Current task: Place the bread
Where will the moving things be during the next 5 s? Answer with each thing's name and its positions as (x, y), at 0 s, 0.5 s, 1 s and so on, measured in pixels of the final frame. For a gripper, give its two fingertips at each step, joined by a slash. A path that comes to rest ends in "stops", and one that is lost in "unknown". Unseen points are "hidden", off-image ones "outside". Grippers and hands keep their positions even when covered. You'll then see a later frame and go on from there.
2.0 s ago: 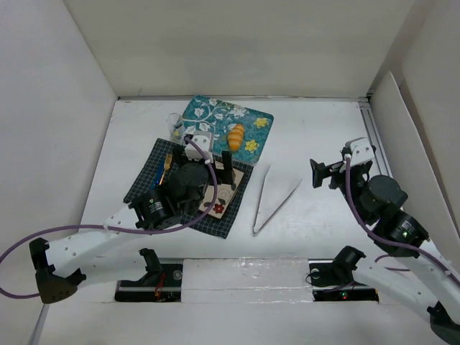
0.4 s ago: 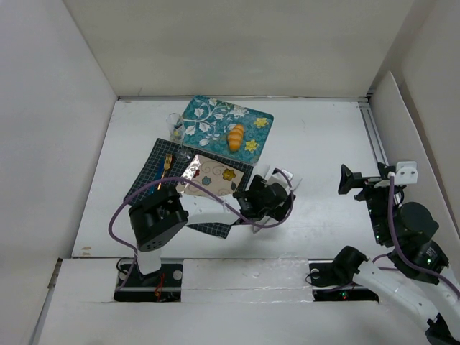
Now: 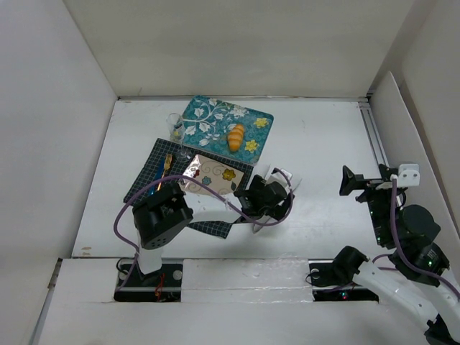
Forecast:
metal tongs: (274, 197) (274, 197) (274, 196) (276, 189) (277, 170) (250, 136) (239, 133) (236, 140) (234, 140) (224, 162) (213, 185)
left gripper: (258, 178)/(292, 196) (259, 181)/(291, 199) (262, 183)/(288, 198) (264, 175)/(291, 190) (260, 155)/(292, 168) (234, 125)/(264, 133) (224, 123)/(252, 132) (226, 132)/(251, 139) (225, 132)/(247, 139) (211, 153)/(236, 159) (197, 174)/(225, 178)

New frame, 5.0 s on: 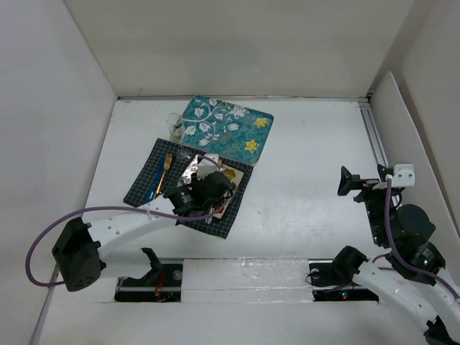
metal tongs: (212, 187) (209, 188) (213, 181) (258, 183) (273, 183) (273, 187) (273, 190) stops
left gripper: (196, 175)/(224, 180) (191, 177)/(225, 181) (192, 170)/(230, 174) (241, 165)/(271, 179) (255, 168)/(282, 183) (256, 173)/(283, 187) (257, 177)/(284, 190) (255, 177)/(289, 192) (258, 174)/(294, 191) (237, 150)/(281, 164) (204, 145)/(252, 152)
right gripper: (343, 167)/(379, 165) (343, 167)/(379, 165) (343, 167)/(380, 165) (344, 167)/(381, 165) (347, 167)/(384, 166) (348, 167)/(384, 166) (348, 167)/(385, 166) (348, 167)/(385, 166) (348, 167)/(385, 166) (339, 166)/(376, 163) (326, 166)/(368, 157)

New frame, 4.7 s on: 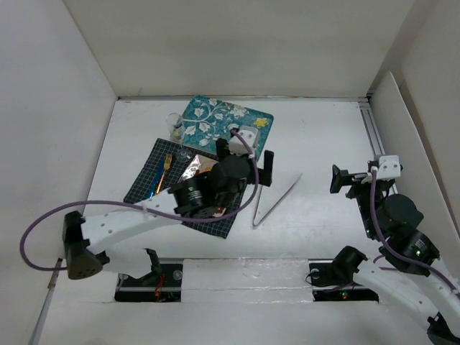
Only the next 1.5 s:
left gripper: (221, 140)/(270, 152) (191, 148)/(239, 153) (172, 154)/(219, 155) (175, 156)/(221, 157)
right gripper: (334, 165)/(372, 161) (320, 166)/(365, 155) (309, 166)/(359, 150) (305, 165)/(355, 149)

